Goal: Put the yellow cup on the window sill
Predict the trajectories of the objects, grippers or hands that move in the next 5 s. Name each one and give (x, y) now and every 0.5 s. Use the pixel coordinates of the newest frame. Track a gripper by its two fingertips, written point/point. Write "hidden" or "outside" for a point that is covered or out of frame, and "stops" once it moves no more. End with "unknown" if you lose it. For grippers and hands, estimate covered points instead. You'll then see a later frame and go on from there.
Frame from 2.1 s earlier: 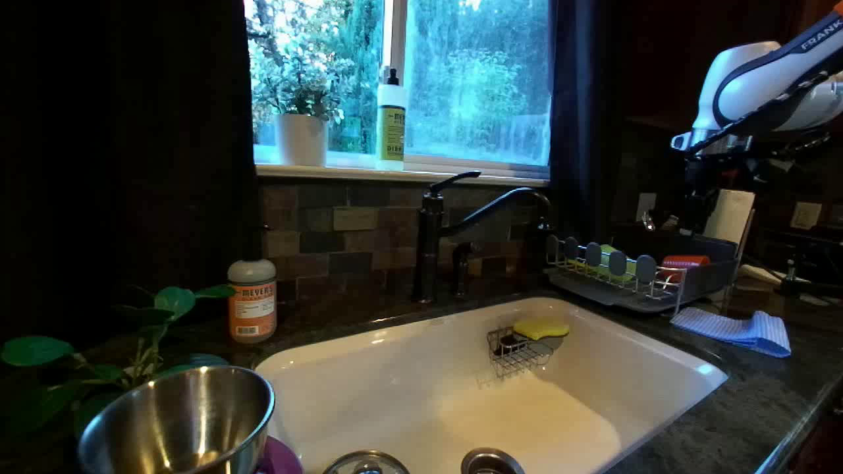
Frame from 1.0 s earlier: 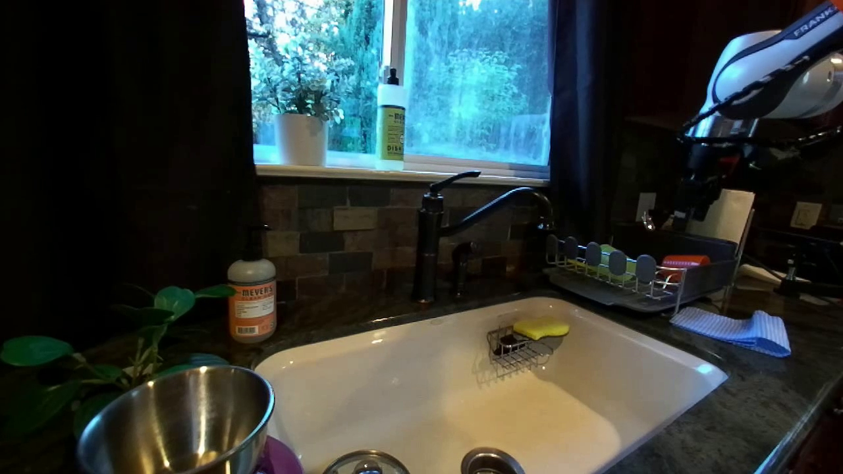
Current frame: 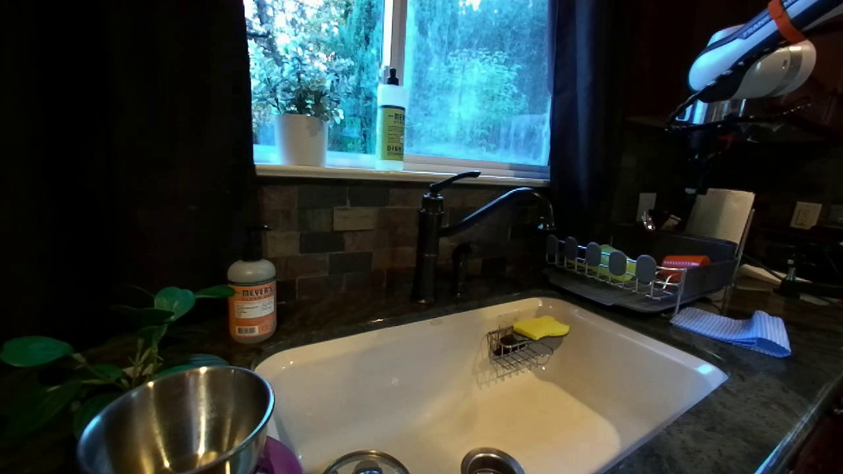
yellow-green plastic cup: (613, 265) (613, 265) (613, 265) (613, 265) (613, 265) (613, 265) (614, 262) (617, 262) (622, 245) (609, 199) (545, 158)
gripper: (701, 194)/(691, 203) (663, 182)/(663, 181) (634, 207)/(638, 200) (615, 228)/(624, 222) (617, 249)/(632, 244) (597, 251)/(615, 248) (610, 253)/(623, 245) (625, 252)/(627, 250) (626, 236)/(627, 236) (615, 189)/(616, 189) (549, 149)/(549, 150)

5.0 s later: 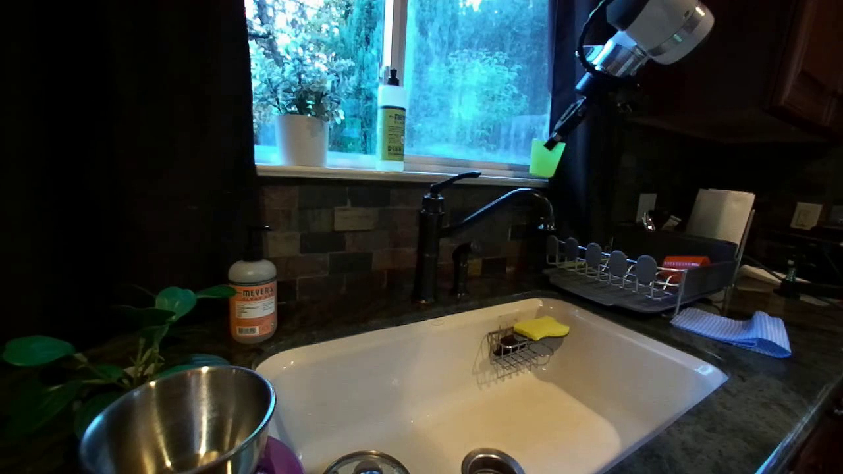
yellow-green plastic cup: (545, 158) (540, 151) (541, 133) (532, 130) (512, 134) (507, 137) (501, 150) (495, 158) stops
gripper: (549, 149)/(549, 150) (543, 143)/(543, 143) (543, 120)/(544, 120) (533, 119)/(533, 118) (510, 122)/(509, 122) (505, 125)/(504, 124) (496, 140)/(495, 140) (490, 150)/(489, 150) stops

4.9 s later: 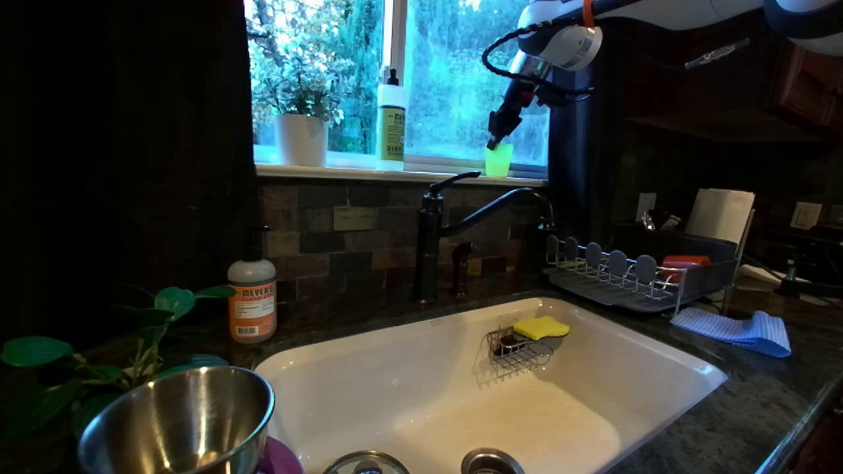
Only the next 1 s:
gripper: (494, 149)/(492, 149) (498, 145)/(487, 145) (501, 106)/(485, 105)

